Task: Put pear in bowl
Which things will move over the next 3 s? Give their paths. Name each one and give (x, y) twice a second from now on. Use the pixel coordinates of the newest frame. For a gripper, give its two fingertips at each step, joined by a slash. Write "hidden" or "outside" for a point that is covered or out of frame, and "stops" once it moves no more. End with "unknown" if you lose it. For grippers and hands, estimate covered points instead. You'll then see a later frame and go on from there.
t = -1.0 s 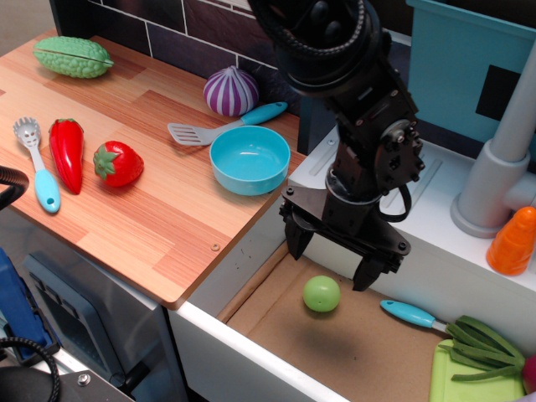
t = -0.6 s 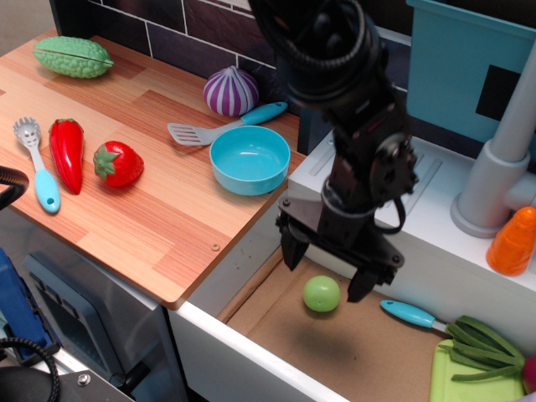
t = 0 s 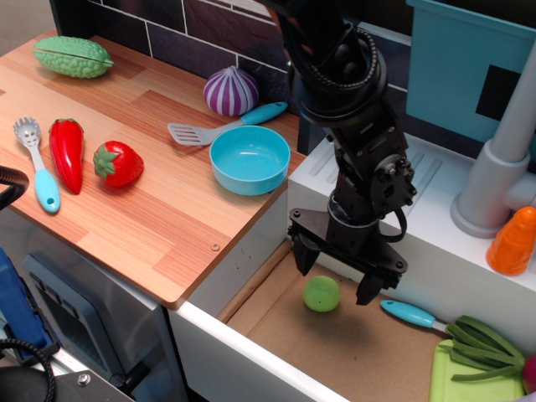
round green pear: (322, 294) (321, 293) (317, 290) (312, 287) (309, 254) (271, 186) (256, 140)
black robot gripper: (304, 275)/(362, 304) (302, 278)/(355, 305) (289, 284)/(335, 308) (288, 285)/(330, 306) (283, 252)/(328, 279) (247, 179)/(286, 212) (234, 130)/(266, 168)

